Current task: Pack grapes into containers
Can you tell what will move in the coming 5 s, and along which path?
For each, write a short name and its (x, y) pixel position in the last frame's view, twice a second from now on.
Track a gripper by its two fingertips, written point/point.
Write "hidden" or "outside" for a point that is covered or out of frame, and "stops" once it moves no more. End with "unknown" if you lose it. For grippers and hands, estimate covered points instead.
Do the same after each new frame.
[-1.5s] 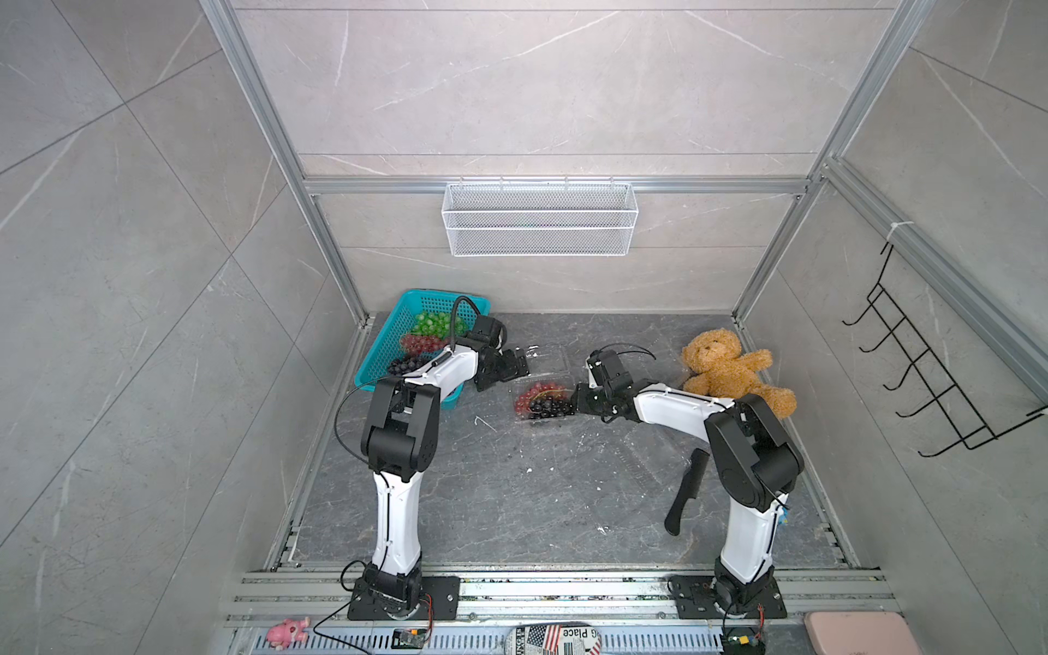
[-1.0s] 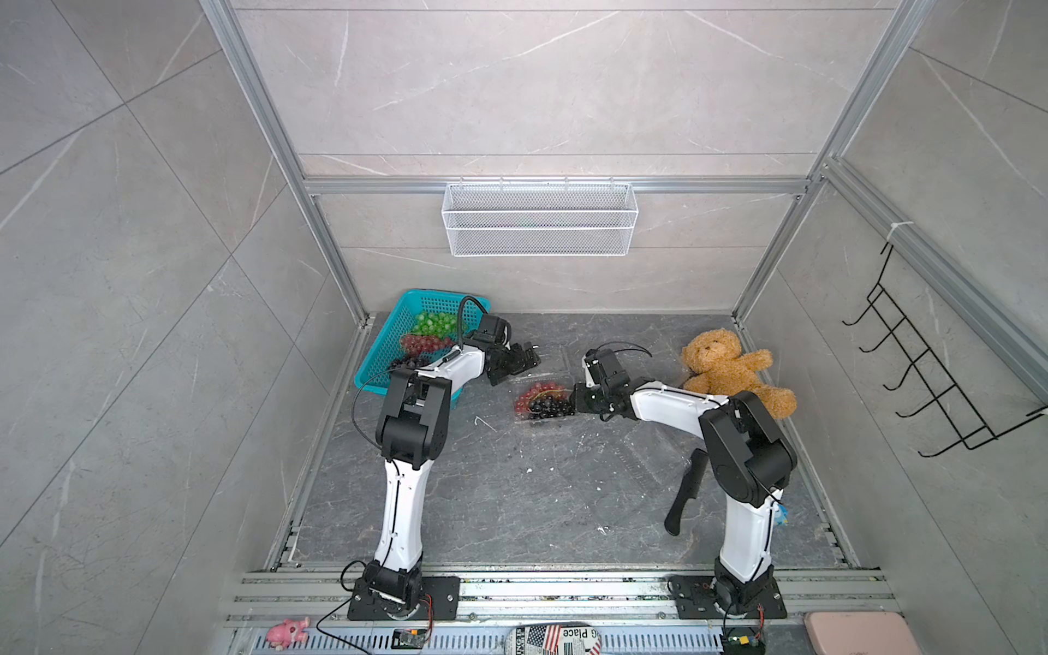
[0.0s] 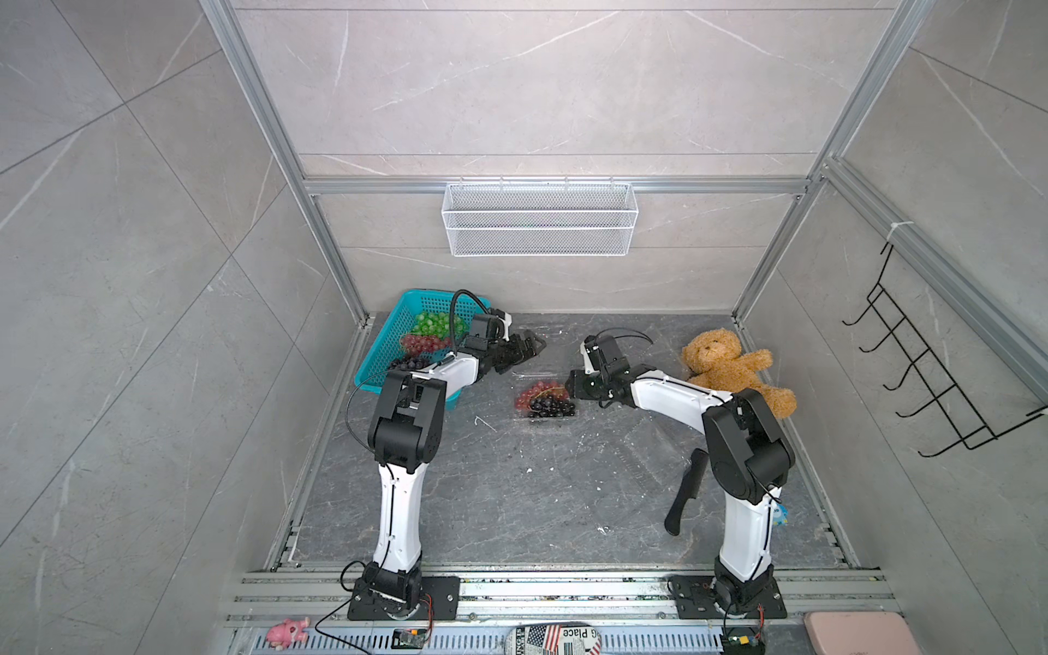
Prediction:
clear clamshell container with grapes: (545, 393) (547, 395) (549, 396) (551, 394) (553, 392) (553, 386) (554, 384) (557, 378) (561, 374) (568, 370) (574, 366)
robot's left gripper: (521, 358)/(545, 344) (522, 356)/(545, 342) (522, 355)/(545, 341) (522, 351)/(545, 337) (522, 352)/(544, 337) (523, 349)/(544, 333) (525, 346)/(545, 330) (531, 329)/(550, 313) (537, 332)/(554, 314) (545, 339)/(561, 321) (547, 339)/(563, 320)
robot's right gripper: (566, 386)/(583, 387) (558, 366)/(572, 368) (541, 370)/(551, 371) (543, 365)/(550, 366) (543, 364)/(548, 365) (539, 363)/(543, 364) (537, 359)/(541, 360) (546, 354)/(549, 355) (548, 349)/(550, 350) (549, 341)/(552, 342) (550, 339)/(552, 341)

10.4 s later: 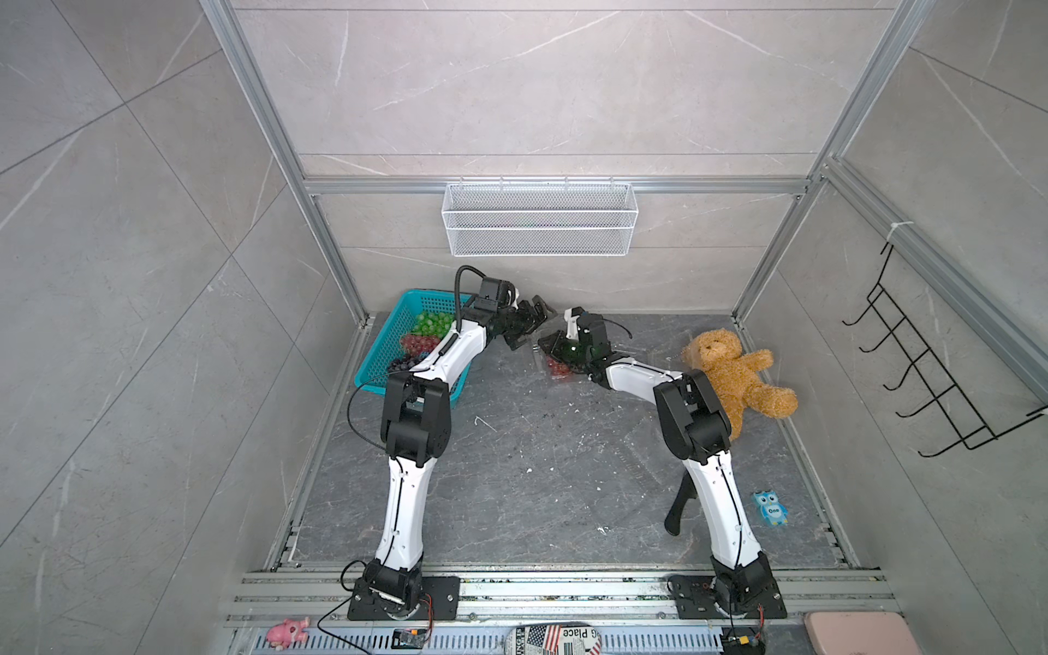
clear clamshell container with grapes: (565, 360) (558, 362) (552, 365) (549, 366) (547, 368) (556, 370) (561, 370) (562, 370) (562, 371) (562, 372) (542, 377)
robot's left gripper: (534, 336)/(557, 314) (534, 335)/(557, 313) (534, 336)/(557, 313) (534, 336)/(558, 313) (536, 334)/(559, 311) (539, 336)/(562, 313) (545, 342)/(569, 320) (552, 354)/(576, 332) (555, 362)/(579, 341) (547, 360)/(571, 337) (522, 360)/(545, 335)
robot's right gripper: (537, 341)/(539, 343) (534, 343)/(536, 345) (530, 345)/(531, 347) (527, 349)/(528, 350) (526, 347)/(527, 348) (544, 349)/(550, 355) (564, 344)/(577, 352) (576, 369)/(600, 383) (587, 362)/(609, 377) (570, 375)/(585, 386) (534, 384)/(544, 395)

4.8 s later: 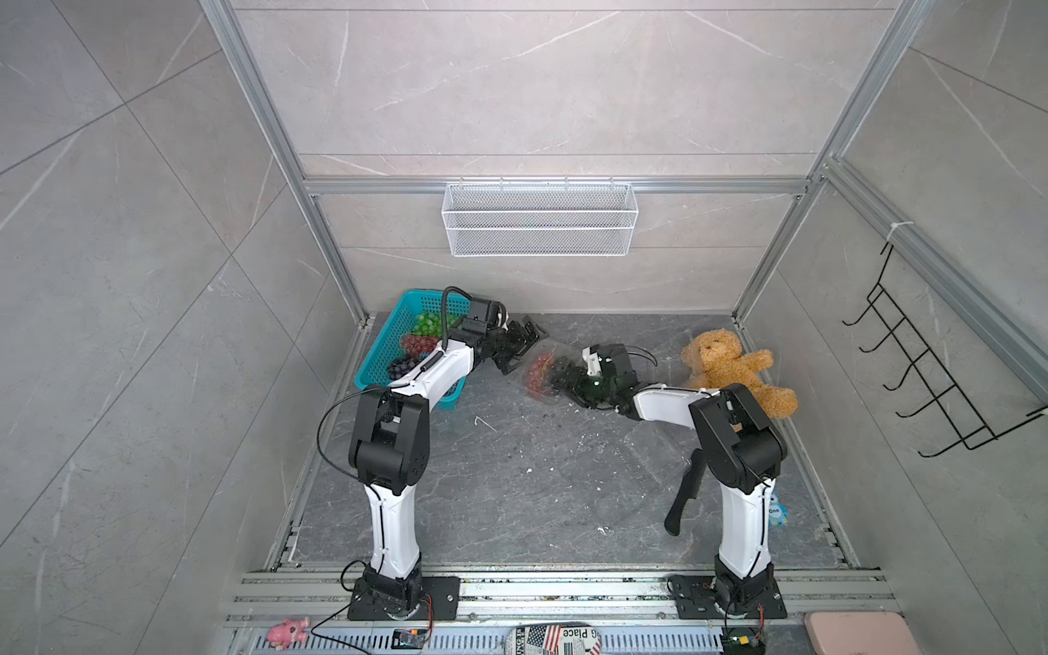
clear clamshell container with grapes: (549, 375) (529, 381) (523, 383) (525, 383) (526, 383) (526, 383) (526, 383) (532, 379) (547, 370) stops
robot's left gripper: (526, 360)/(549, 335) (522, 359)/(545, 334) (524, 370)/(546, 344) (525, 375)/(547, 349) (525, 375)/(547, 350) (525, 375)/(547, 350) (525, 375)/(547, 350) (525, 375)/(547, 350) (522, 379)/(543, 353) (527, 393)/(544, 366) (525, 392)/(542, 365)
robot's right gripper: (551, 381)/(562, 390) (533, 382)/(549, 396) (557, 351)/(572, 363) (550, 358)/(558, 367) (554, 358)/(559, 366) (553, 359)/(556, 365) (553, 359)/(554, 361) (557, 363)/(557, 364) (581, 364)/(581, 365) (584, 361)/(586, 366) (582, 348)/(597, 373)

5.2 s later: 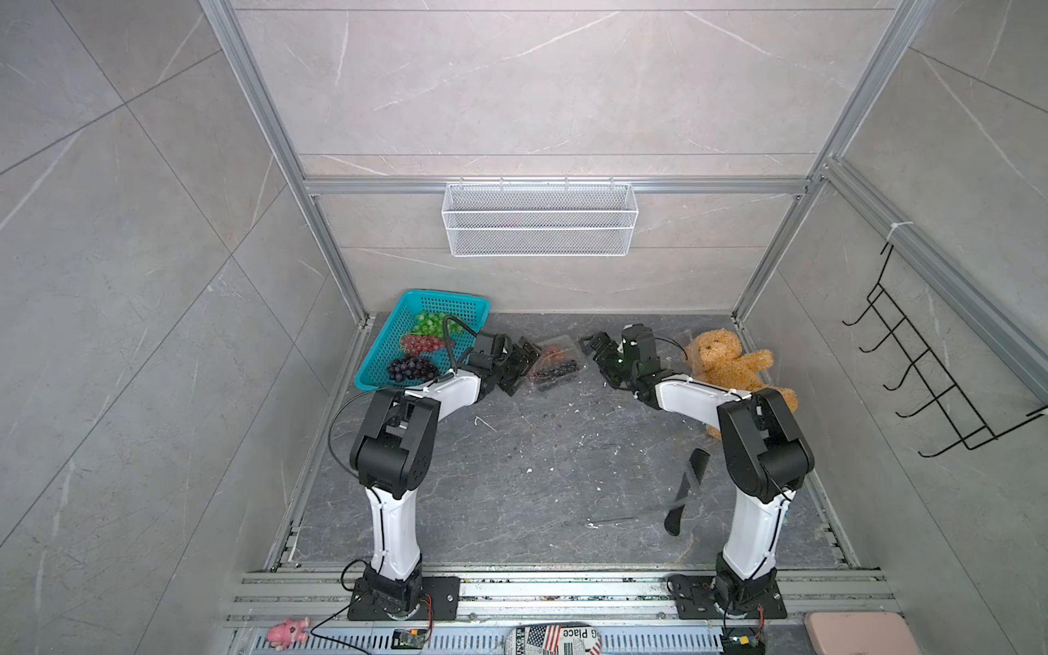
robot's left gripper: (525, 377)/(544, 350) (529, 353)/(552, 331) (514, 393)/(534, 372) (524, 383)/(533, 370) (529, 373)/(533, 366) (531, 371)/(534, 366) (532, 370)/(535, 365) (535, 369)/(537, 366) (536, 371)/(538, 368) (537, 371)/(539, 369) (522, 379)/(538, 360)

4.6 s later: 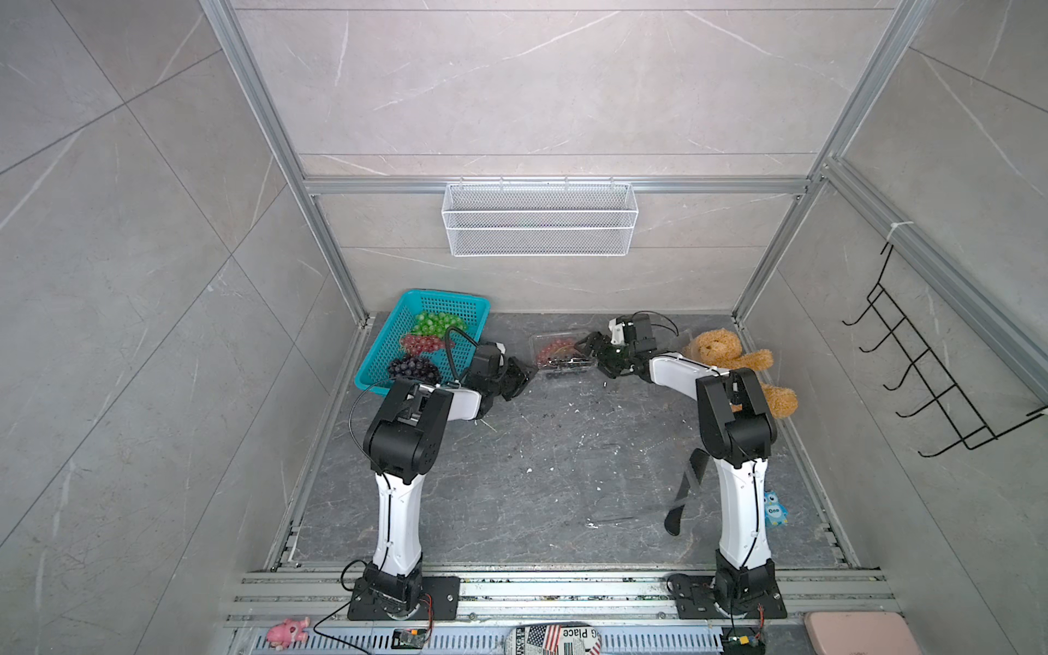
empty clear clamshell container: (655, 354) (655, 354) (655, 354) (655, 354) (655, 354) (655, 354) (655, 354) (653, 354) (646, 354) (648, 344) (628, 354)
robot's left gripper: (535, 374)/(539, 369) (524, 370)/(541, 349) (532, 366)/(549, 342) (529, 351)/(545, 327) (525, 344)/(541, 319) (521, 351)/(540, 327) (516, 356)/(540, 334) (557, 385)/(592, 375) (567, 396)/(601, 385) (568, 389)/(600, 376) (539, 371)/(564, 350)
robot's right gripper: (575, 346)/(592, 362) (576, 344)/(595, 358) (575, 346)/(592, 360) (569, 336)/(583, 350) (567, 332)/(581, 347) (565, 332)/(586, 352) (598, 326)/(625, 342) (671, 350)/(697, 359) (692, 361)/(699, 363) (697, 359)/(699, 360) (657, 374)/(658, 375)

